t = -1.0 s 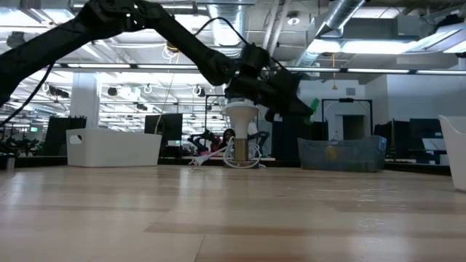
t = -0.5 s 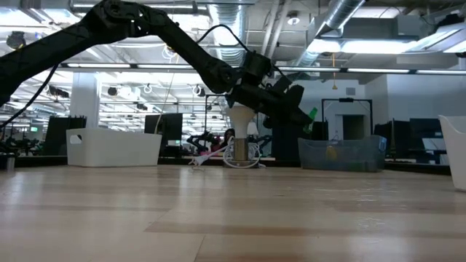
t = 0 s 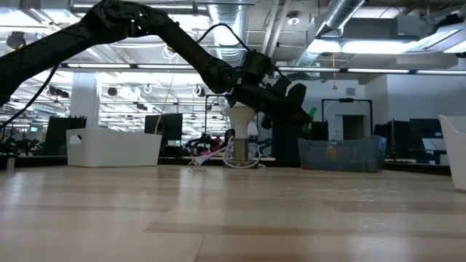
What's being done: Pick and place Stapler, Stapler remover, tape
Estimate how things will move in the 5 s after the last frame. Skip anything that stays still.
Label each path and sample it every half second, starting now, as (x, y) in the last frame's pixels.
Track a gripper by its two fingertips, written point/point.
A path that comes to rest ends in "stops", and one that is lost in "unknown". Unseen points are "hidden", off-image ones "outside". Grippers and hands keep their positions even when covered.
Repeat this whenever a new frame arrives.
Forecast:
green stapler: (309, 120) (334, 146) (354, 166) stops
robot's left gripper: (308, 120)/(311, 118) (320, 96)/(325, 92) (297, 13)/(297, 13) outside outside outside outside outside outside outside outside

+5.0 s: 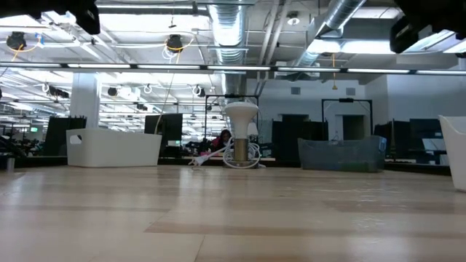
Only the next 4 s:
robot's left gripper: outside outside (110, 34)/(110, 34) (114, 55)/(114, 55) stops
robot's right gripper: outside (389, 11)/(389, 11) (385, 39)/(385, 39) (386, 49)/(386, 49) stops

